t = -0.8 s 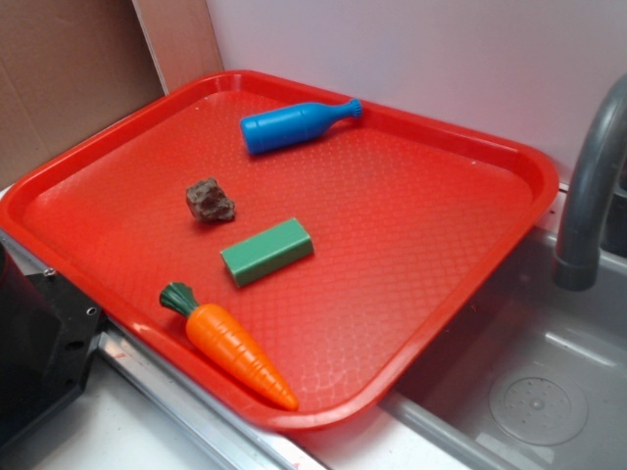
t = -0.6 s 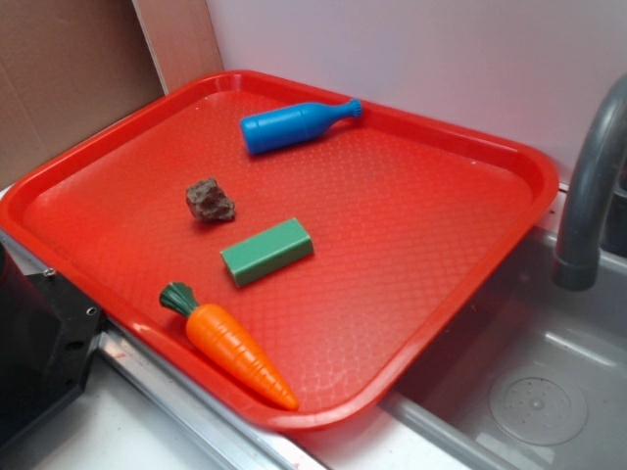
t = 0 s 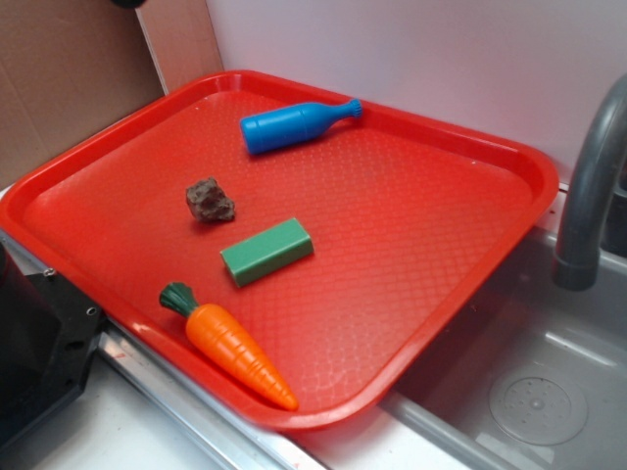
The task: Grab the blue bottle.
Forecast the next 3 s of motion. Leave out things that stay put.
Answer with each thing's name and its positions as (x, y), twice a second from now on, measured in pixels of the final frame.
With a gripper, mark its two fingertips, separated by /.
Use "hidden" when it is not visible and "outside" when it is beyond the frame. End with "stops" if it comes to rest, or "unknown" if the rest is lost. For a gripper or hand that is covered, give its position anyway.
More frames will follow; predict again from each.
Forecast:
robot's right gripper: outside/(148, 1) (217, 19)/(242, 43) (267, 110)/(288, 135) (282, 141)/(299, 165) (276, 131)/(294, 157) (187, 37)/(219, 57) outside

